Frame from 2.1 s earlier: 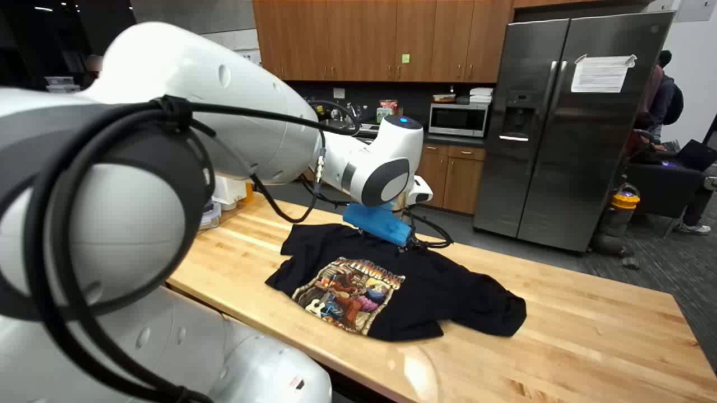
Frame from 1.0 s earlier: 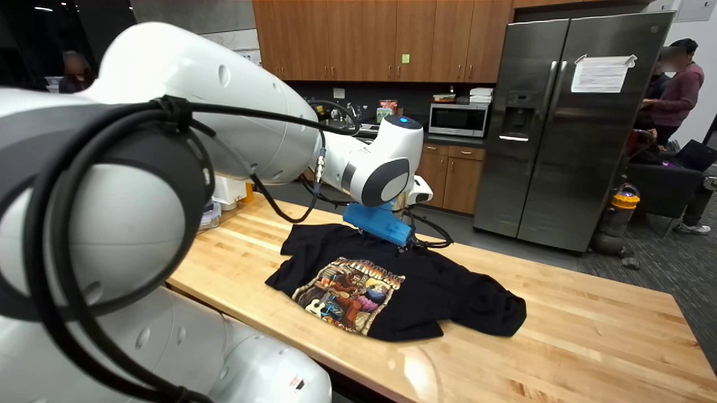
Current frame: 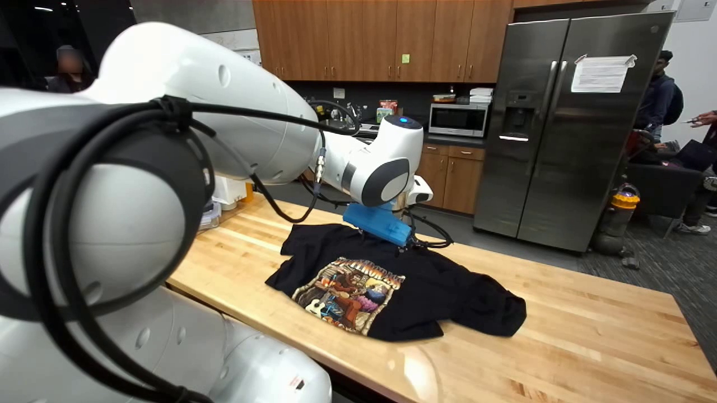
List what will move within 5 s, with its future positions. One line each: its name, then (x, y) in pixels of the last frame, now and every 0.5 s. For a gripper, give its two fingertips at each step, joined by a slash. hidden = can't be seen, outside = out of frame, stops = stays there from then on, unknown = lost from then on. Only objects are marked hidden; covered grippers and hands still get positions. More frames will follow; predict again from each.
gripper: (396, 256)/(366, 242) (396, 256)/(366, 242) (396, 256)/(366, 242) (396, 256)/(366, 242) (396, 256)/(366, 242) (395, 254)/(365, 241) (389, 244)/(359, 233) (373, 244)/(343, 235) (345, 240)/(316, 234) (320, 234)/(293, 227) (305, 226)/(282, 216)

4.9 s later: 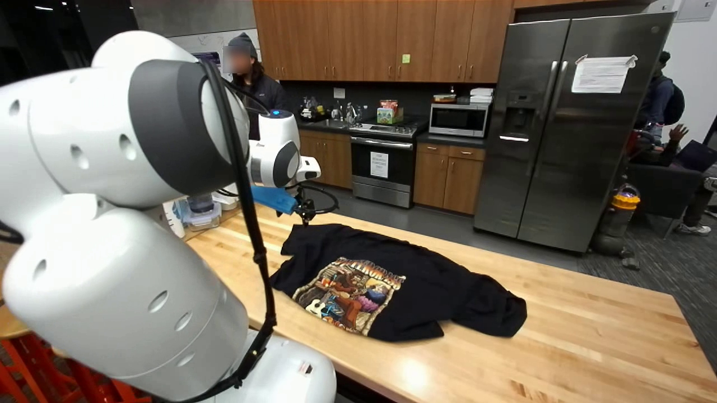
gripper: (306, 226)/(282, 217) (320, 223)/(299, 214) (328, 229)/(308, 220) (333, 235)/(314, 226) (345, 242)/(326, 233) (338, 249)/(319, 240) (335, 249)/(316, 241) (334, 252)/(315, 244) (329, 250)/(308, 242) (298, 256)/(275, 251) (308, 256)/(284, 251)

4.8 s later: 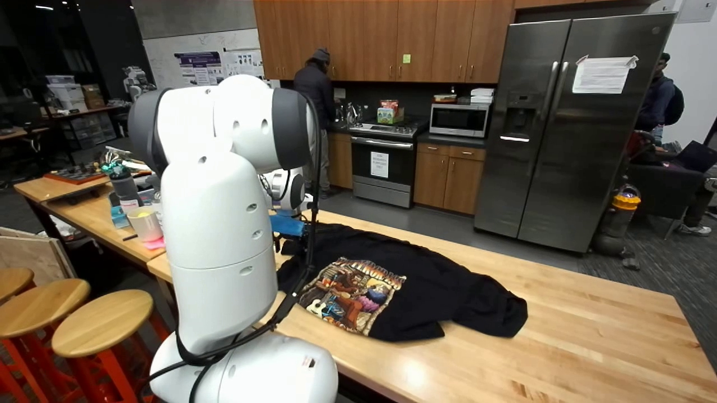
gripper: (304, 257)/(280, 252) (310, 256)/(286, 251) (303, 247)/(278, 246) (317, 242)/(292, 249) (340, 242)/(316, 256) (331, 239)/(306, 250) (324, 232)/(298, 241) (320, 228)/(295, 237) (319, 228)/(294, 237) (318, 229)/(293, 238) (314, 226)/(289, 234)

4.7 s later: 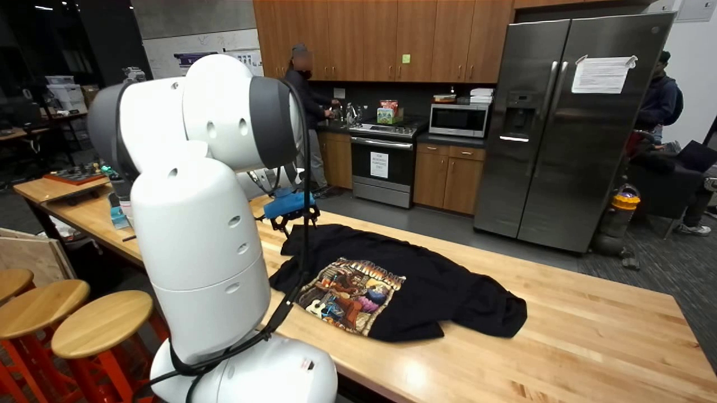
gripper: (315, 228)/(290, 237) (316, 226)/(292, 234) (319, 234)/(295, 241) (313, 236)/(289, 244) (316, 244)/(293, 253) (317, 246)/(297, 256) (315, 241)/(296, 253) (303, 240)/(286, 251) (304, 245)/(289, 253) stops

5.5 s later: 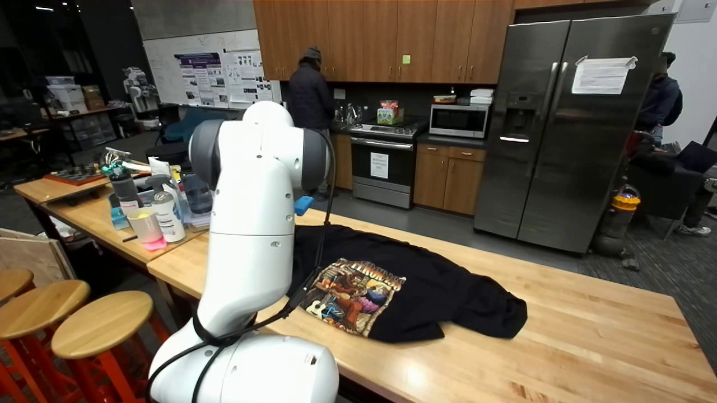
black printed T-shirt: (391, 283) (391, 283) (388, 281) (384, 279) (366, 269) (363, 263) (365, 262) (374, 263) (379, 266) stops
gripper: (295, 245)/(288, 256) (293, 241)/(290, 253) (297, 243)/(295, 251) (289, 239)/(289, 240) (280, 207)/(280, 208) (289, 186)/(288, 187) (313, 174)/(313, 175) (357, 176)/(356, 177) (375, 197)/(374, 198) (382, 215)/(381, 216) (387, 234)/(386, 234)

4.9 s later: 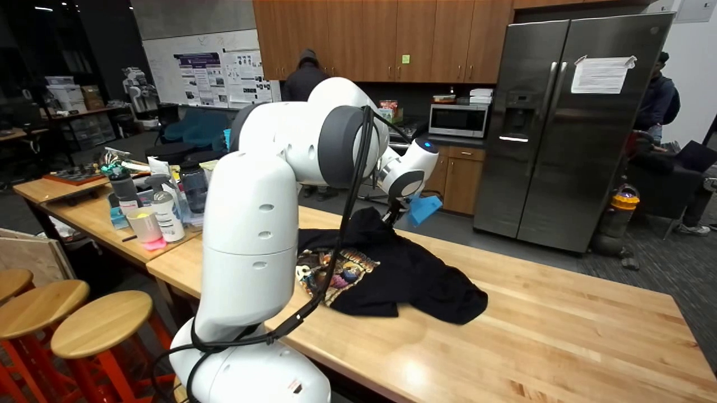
gripper: (387, 230)/(386, 231) (384, 232)/(379, 235) (381, 220)/(370, 230) (379, 185)/(366, 201) (403, 175)/(386, 191) (420, 199)/(401, 214) (432, 233)/(407, 244) (440, 256)/(411, 265) (452, 264)/(420, 270) (461, 271)/(428, 274) (469, 284)/(435, 284)

